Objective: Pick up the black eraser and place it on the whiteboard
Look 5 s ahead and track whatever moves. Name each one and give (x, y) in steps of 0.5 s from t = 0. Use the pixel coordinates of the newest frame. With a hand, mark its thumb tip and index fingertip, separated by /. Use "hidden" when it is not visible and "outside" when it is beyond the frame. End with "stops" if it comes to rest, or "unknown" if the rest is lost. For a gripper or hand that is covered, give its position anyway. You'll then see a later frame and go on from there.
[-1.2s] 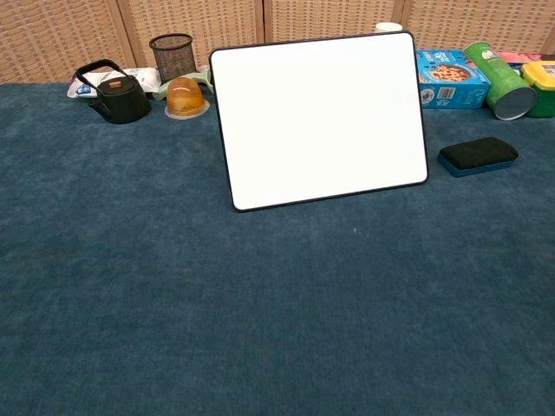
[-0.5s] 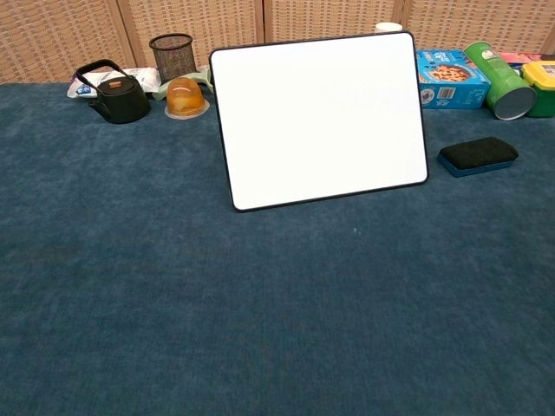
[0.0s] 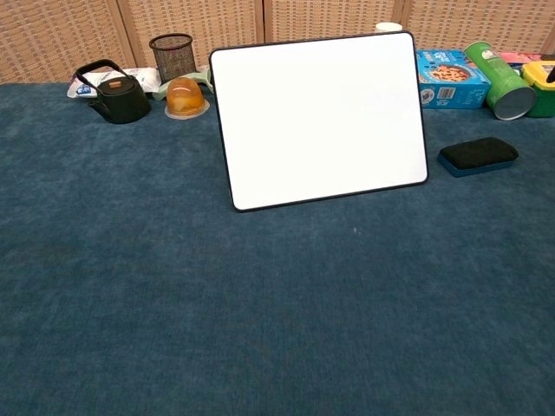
black eraser with blue base: (479, 157) (479, 157) (478, 157) (478, 159) (504, 147) (511, 117) (446, 86) (375, 78) (353, 88) (341, 100) (335, 122)
silver five-fingered robot hand: (553, 135)/(548, 81) (522, 167)/(497, 116) (504, 171)/(482, 128) (499, 171)/(488, 138) (527, 160)/(519, 126) (534, 133)/(529, 96) (465, 106)/(464, 63) (392, 98)/(394, 54) (370, 108)/(371, 65) (358, 120)/(353, 62) (359, 124)/(345, 42)

